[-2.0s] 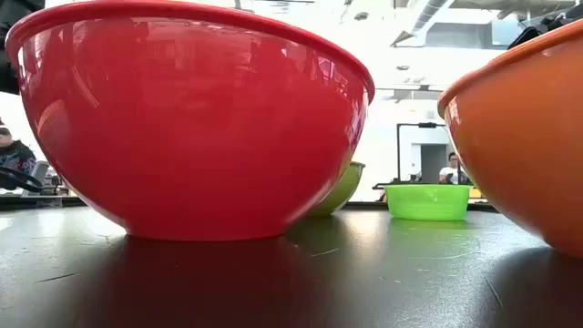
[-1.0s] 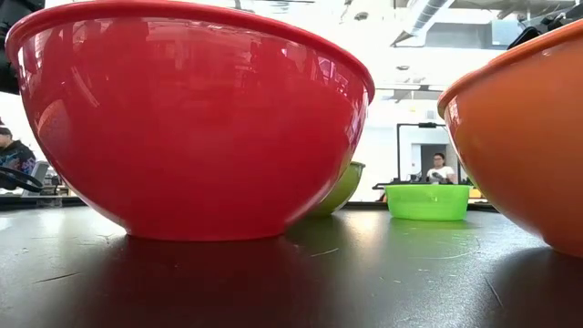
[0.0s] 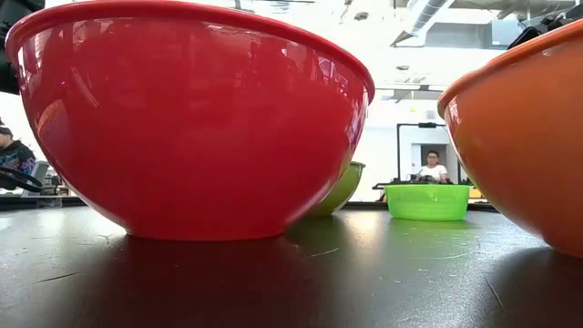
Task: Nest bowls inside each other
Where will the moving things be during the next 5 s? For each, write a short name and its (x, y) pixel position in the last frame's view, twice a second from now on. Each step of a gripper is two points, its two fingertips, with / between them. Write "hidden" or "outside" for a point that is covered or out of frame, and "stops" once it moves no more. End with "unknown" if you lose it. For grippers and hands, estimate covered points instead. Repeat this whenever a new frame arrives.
orange bowl: (550, 135) (550, 135) (550, 135) (550, 135) (550, 135) (536, 113) (500, 60) (375, 1) (232, 32) (193, 102) hidden
left gripper: (77, 87)/(100, 87) (77, 85)/(100, 85) (81, 73)/(104, 73) (93, 48)/(116, 48) stops
right gripper: (474, 104)/(483, 104) (466, 95)/(474, 90) (448, 60)/(452, 40) (448, 23)/(468, 26) (463, 22)/(508, 53) (470, 49)/(517, 64) outside outside (314, 41)/(323, 41) (269, 105)/(278, 105) (266, 114)/(275, 114)

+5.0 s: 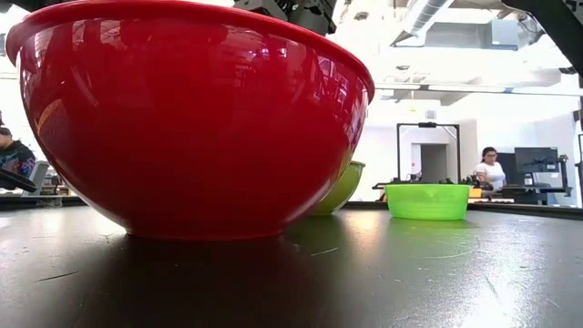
olive green bowl: (313, 187) (313, 187) (313, 187) (313, 187) (312, 187) (308, 186) hidden hidden (239, 27) hidden hidden
left gripper: (96, 46)/(118, 46) (96, 46)/(118, 46) (96, 46)/(118, 46) (96, 46)/(118, 46) (96, 46)/(118, 46) (96, 46)/(118, 46) (95, 48)/(117, 48) (90, 59)/(113, 59) (87, 68)/(109, 68) stops
right gripper: (266, 114)/(275, 114) (260, 114)/(282, 114) (291, 91)/(314, 98) (314, 137)/(333, 142) (324, 178)/(339, 183) (324, 175)/(329, 176) (312, 130)/(317, 132) (298, 96)/(304, 98) (285, 73)/(293, 76) (277, 98)/(288, 102) (269, 123)/(282, 128)

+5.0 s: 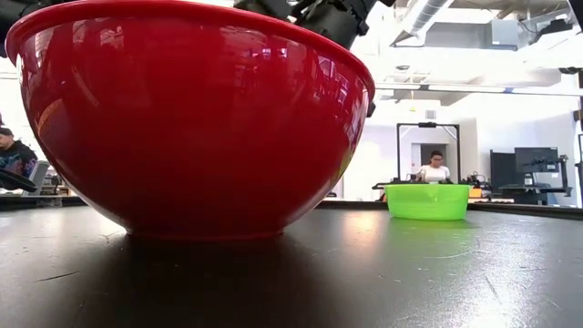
right gripper: (269, 123)/(282, 128) (263, 123)/(279, 128) (256, 123)/(277, 128) (255, 163)/(274, 168) (259, 186)/(272, 189) (262, 190)/(269, 191) (269, 122)/(275, 125) (278, 38)/(284, 41) (266, 67)/(273, 69) (254, 95)/(261, 97) (241, 123)/(250, 126)

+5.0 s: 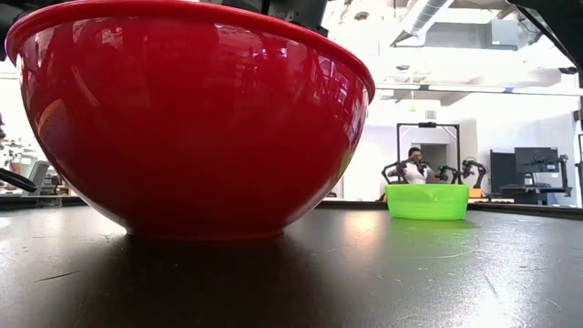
left gripper: (87, 68)/(109, 68) (87, 68)/(109, 68) (87, 68)/(109, 68) (87, 68)/(109, 68) (87, 68)/(109, 68) (94, 81)/(119, 81) (107, 113)/(132, 113) (123, 169)/(148, 169) (132, 191)/(150, 191) (137, 196)/(144, 196) (142, 146)/(149, 146)
right gripper: (241, 123)/(250, 126) (252, 104)/(267, 109) (262, 86)/(284, 93) (332, 35)/(350, 48) (416, 143)/(433, 145) (416, 153)/(432, 158) (401, 133)/(418, 142) (397, 104)/(413, 117) stops

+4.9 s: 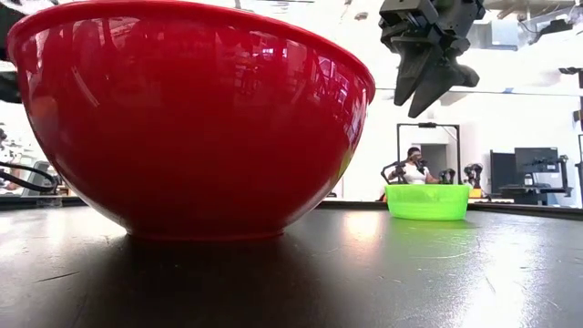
small lime green bowl: (427, 201) (427, 201) (427, 201) (427, 201) (427, 201) (427, 201) (427, 201) (428, 202) (429, 202) (406, 156) (341, 71)
left gripper: (141, 164)/(148, 164) (146, 73)/(153, 73) (159, 77)/(167, 77) (164, 114)/(171, 114) (162, 126)/(179, 126) (152, 107)/(179, 107) (137, 60)/(164, 60) (116, 66)/(141, 66) (95, 71)/(118, 71) (84, 75)/(107, 75) (80, 81)/(103, 81)
right gripper: (397, 106)/(411, 118) (393, 105)/(410, 118) (394, 103)/(414, 116) (403, 95)/(424, 109) (407, 99)/(427, 112) (414, 106)/(435, 117) (441, 133)/(462, 136) (448, 160)/(464, 162) (455, 186)/(465, 188) (438, 151)/(445, 153) (377, 77)/(383, 80)

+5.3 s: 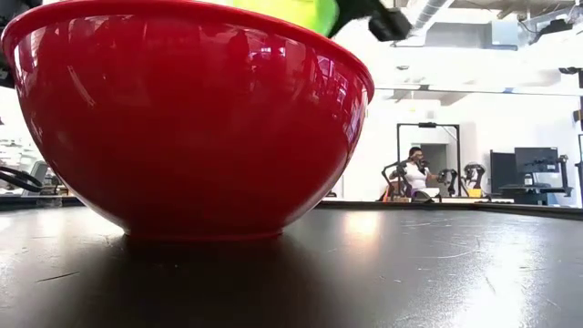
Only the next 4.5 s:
right gripper: (321, 32)/(328, 36) (277, 90)/(285, 94) (270, 100)/(282, 105) (272, 98)/(290, 105) (276, 77)/(297, 86) (298, 4)/(312, 12) (351, 23)/(361, 29) (404, 43)/(409, 46) (444, 90)/(448, 94) (455, 104)/(459, 108)

